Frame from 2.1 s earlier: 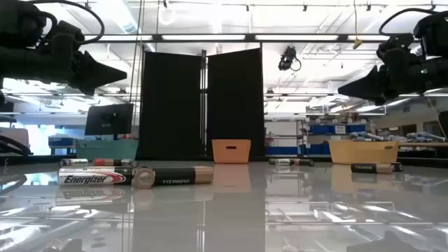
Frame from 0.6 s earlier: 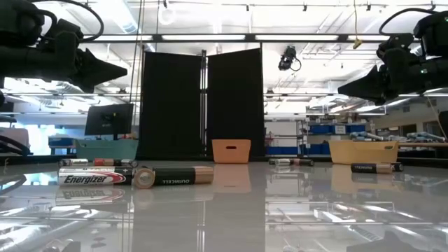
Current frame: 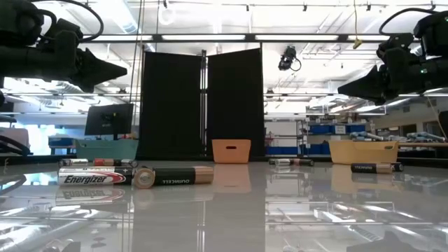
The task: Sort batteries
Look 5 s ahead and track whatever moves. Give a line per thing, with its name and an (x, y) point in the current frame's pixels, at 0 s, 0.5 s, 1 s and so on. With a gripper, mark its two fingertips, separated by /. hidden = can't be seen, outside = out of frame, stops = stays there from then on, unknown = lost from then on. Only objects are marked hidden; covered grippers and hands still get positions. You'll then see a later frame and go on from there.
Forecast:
silver battery: (129, 164) (129, 164) (129, 164) (129, 164) (129, 164) (129, 164) (129, 164) (133, 161) (146, 152) (218, 96) (246, 54)
robot's left gripper: (127, 73)/(127, 73) (127, 59)/(127, 59) (129, 65)/(129, 65) (142, 74)/(142, 74) (158, 100)/(158, 99) (139, 137)/(132, 137) (134, 158)/(121, 160) (132, 168)/(124, 170) (159, 153)/(156, 154) (236, 81)/(235, 79) (248, 40)/(247, 38)
robot's right gripper: (338, 92)/(338, 92) (338, 92)/(338, 92) (338, 92)/(338, 92) (338, 92)/(338, 92) (338, 92)/(338, 92) (338, 92)/(338, 92) (338, 92)/(338, 92) (338, 92)/(338, 92) (338, 92)/(338, 92) (338, 92)/(338, 92) (337, 82)/(337, 82)

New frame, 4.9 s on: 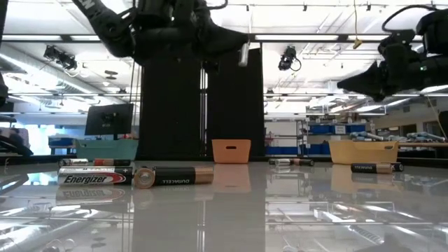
silver battery: (244, 55) (257, 47) (262, 42) (262, 40) (264, 39) (265, 40) (280, 49) (314, 86) (355, 141) hidden hidden
robot's left gripper: (248, 42)/(247, 39) (258, 34)/(257, 31) (262, 25)/(261, 23) (262, 28)/(262, 25) (262, 28)/(262, 26) (266, 28)/(265, 26) (264, 35)/(265, 25) (259, 37)/(260, 30) (240, 43)/(240, 39) (233, 42)/(233, 38) (233, 42)/(233, 37)
robot's right gripper: (337, 86)/(337, 86) (337, 52)/(337, 52) (308, 45)/(307, 48) (271, 35)/(270, 48) (262, 35)/(261, 44) (261, 41)/(260, 44) (272, 46)/(272, 48) (327, 103)/(329, 103) (351, 145)/(354, 144) (355, 156)/(359, 155) (356, 156)/(357, 155)

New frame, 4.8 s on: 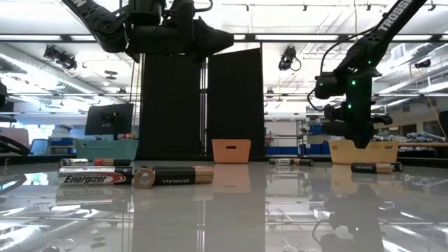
dark battery: (291, 161) (291, 161) (291, 161) (291, 161) (291, 161) (291, 161) (283, 143) (250, 117) (239, 132) hidden hidden
robot's left gripper: (233, 42)/(233, 37) (229, 39)/(229, 34) (210, 63)/(209, 61) (219, 70)/(219, 69) (222, 72)/(222, 71) (222, 74)/(221, 72) (216, 82)/(216, 81) (214, 64)/(215, 63) (209, 56)/(209, 55) stops
robot's right gripper: (355, 156)/(359, 155) (354, 141)/(355, 141) (315, 112)/(315, 112) (297, 134)/(298, 135) (294, 158)/(296, 157) (296, 163)/(297, 162) (296, 150)/(296, 150) (251, 110)/(252, 110) (239, 137)/(239, 137) (240, 156)/(241, 156) (239, 156)/(240, 155)

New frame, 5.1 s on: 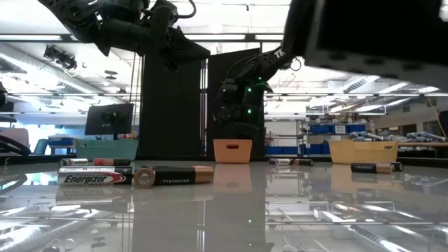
robot's left gripper: (210, 55)/(210, 54) (210, 56)/(210, 54) (210, 55)/(210, 54) (210, 54)/(210, 52) (210, 54)/(210, 53) (210, 56)/(210, 54) (193, 85)/(192, 84) (150, 118)/(150, 117) (131, 137)/(131, 137) (129, 154)/(131, 156) (145, 149)/(149, 150)
robot's right gripper: (239, 155)/(240, 154) (241, 117)/(241, 117) (268, 96)/(268, 96) (321, 109)/(321, 110) (330, 120)/(332, 122) (304, 146)/(310, 147) (295, 124)/(298, 127) (281, 110)/(282, 114) (273, 100)/(274, 105) (275, 102)/(276, 107) (352, 124)/(352, 128)

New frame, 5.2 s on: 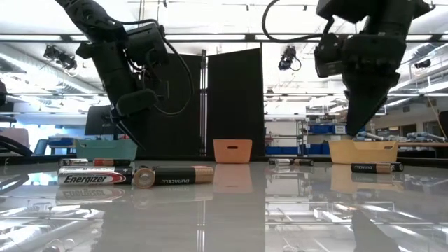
black and copper Duracell battery: (372, 168) (372, 168) (362, 166) (352, 165) (270, 60) (239, 1) (239, 0) hidden hidden (227, 9) (181, 56)
robot's left gripper: (145, 150)/(148, 150) (164, 141)/(162, 139) (167, 138)/(166, 136) (188, 124)/(188, 120) (202, 46)/(199, 36) (223, 13)/outside (239, 11)/outside outside outside outside (177, 66)/(178, 64)
robot's right gripper: (352, 131)/(353, 135) (360, 160)/(359, 160) (361, 173)/(360, 172) (340, 164)/(340, 165) (243, 26)/(243, 30) outside outside outside outside outside (257, 15)/(258, 18)

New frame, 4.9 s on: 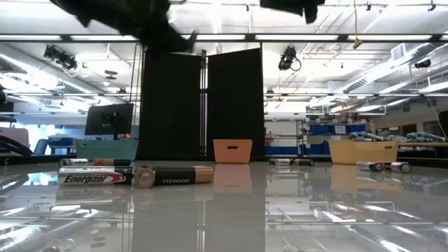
black and copper Duracell battery: (190, 44) (142, 105) (127, 127) (120, 137) hidden hidden hidden hidden hidden hidden hidden
robot's left gripper: (191, 52)/(192, 49) (141, 111)/(142, 110) (111, 135)/(114, 134) (117, 141)/(119, 141) (113, 155)/(115, 156) (110, 154)/(114, 155) (127, 122)/(129, 123) (154, 108)/(155, 108) (167, 91)/(167, 89) (115, 69)/(114, 67) (116, 93)/(115, 89)
robot's right gripper: (259, 0)/(261, 7) (249, 48)/(249, 48) (253, 58)/(253, 58) (257, 67)/(257, 68) (257, 68)/(257, 68) (256, 65)/(256, 66) (253, 61)/(254, 62) (254, 64)/(254, 64) (256, 68)/(256, 68) (256, 71)/(257, 71) (264, 58)/(264, 58)

